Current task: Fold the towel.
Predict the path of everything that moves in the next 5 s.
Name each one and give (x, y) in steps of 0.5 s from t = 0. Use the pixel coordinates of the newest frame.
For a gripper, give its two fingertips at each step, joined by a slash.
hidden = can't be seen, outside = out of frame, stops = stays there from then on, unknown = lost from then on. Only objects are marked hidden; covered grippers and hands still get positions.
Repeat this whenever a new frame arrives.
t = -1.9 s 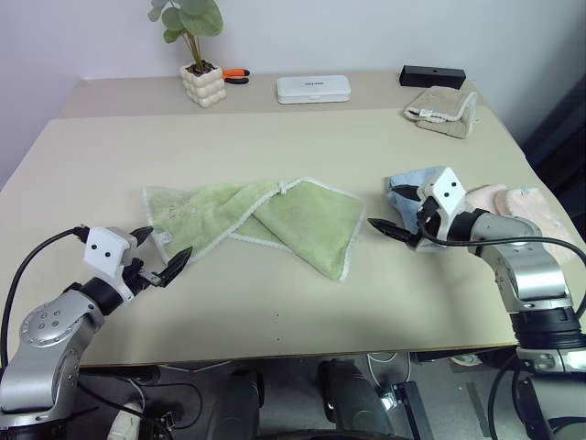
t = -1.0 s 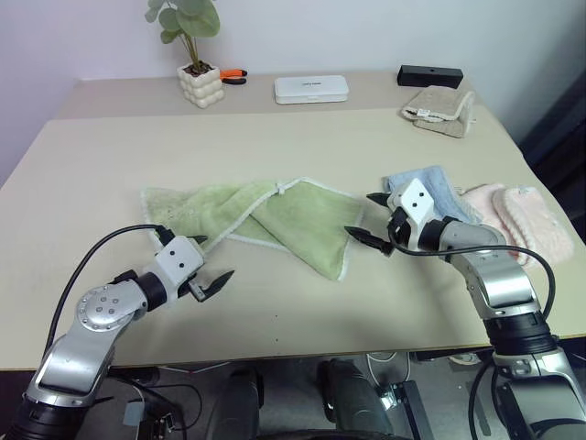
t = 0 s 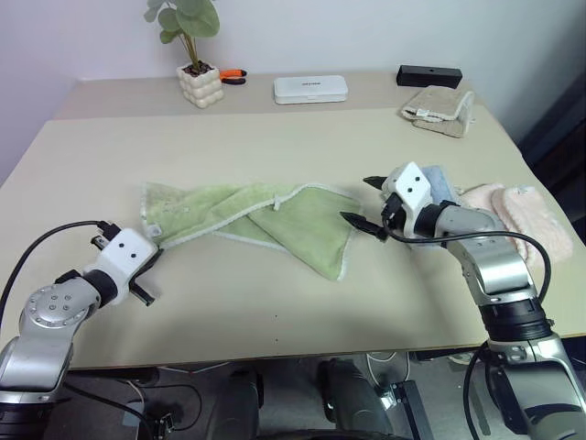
green towel with white trim: (265, 219) (271, 216) (278, 214) (242, 92) (247, 185) (250, 222) (255, 218) stops
left gripper: (158, 246)/(163, 249) (153, 235)/(157, 239) (148, 224)/(152, 228) (82, 32)/(85, 37) (95, 181)/(98, 185) (116, 238)/(118, 241) (135, 192)/(145, 198) (103, 194)/(146, 214) (81, 195)/(129, 209) (254, 236)/(279, 276) (257, 243)/(283, 281)
right gripper: (363, 180)/(340, 212) (365, 174)/(351, 195) (367, 169)/(363, 177) (399, 22)/(397, 27) (382, 170)/(379, 177) (373, 214)/(370, 221) (372, 192)/(365, 202) (385, 167)/(363, 197) (385, 223)/(357, 241) (350, 237)/(347, 235) (367, 224)/(364, 221)

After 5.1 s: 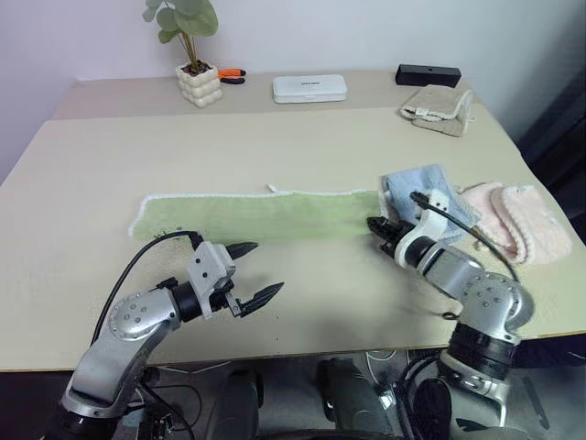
green towel with white trim: (258, 216) (272, 215) (255, 217) (255, 217) (255, 217) (255, 217) (253, 217) (243, 215) (229, 210) (236, 218) (234, 217)
left gripper: (258, 244)/(284, 282) (266, 242)/(292, 280) (268, 247)/(296, 282) (266, 249)/(294, 285) (251, 250)/(280, 278) (198, 246)/(227, 246) (185, 222)/(190, 220) (157, 219)/(162, 217) (187, 169)/(190, 166) (264, 229)/(268, 232) (216, 225)/(237, 239)
right gripper: (370, 221)/(367, 218) (346, 200)/(343, 203) (295, 225)/(293, 230) (311, 184)/(305, 194) (290, 208)/(286, 217) (294, 178)/(283, 211) (274, 210)/(266, 258) (274, 215)/(265, 264) (284, 214)/(275, 262) (286, 212)/(276, 258) (277, 207)/(271, 228)

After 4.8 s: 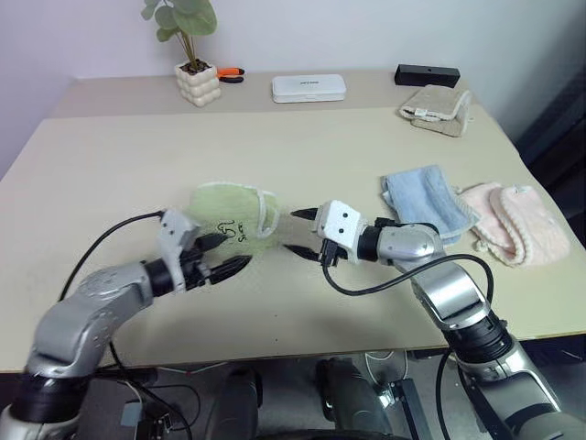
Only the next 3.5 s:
green towel with white trim: (234, 218) (234, 216) (234, 217) (238, 217) (174, 205) (64, 186) (40, 240) (40, 244)
left gripper: (227, 236)/(252, 256) (200, 208)/(214, 214) (181, 210)/(201, 213) (211, 216)/(219, 213) (158, 209)/(162, 206) (42, 193)/(49, 194) (4, 261)/(12, 260) (138, 214)/(164, 225)
right gripper: (290, 213)/(282, 245) (256, 198)/(254, 203) (262, 212)/(256, 227) (270, 219)/(264, 259) (275, 219)/(269, 269) (277, 214)/(270, 263) (281, 214)/(274, 262) (346, 195)/(325, 227)

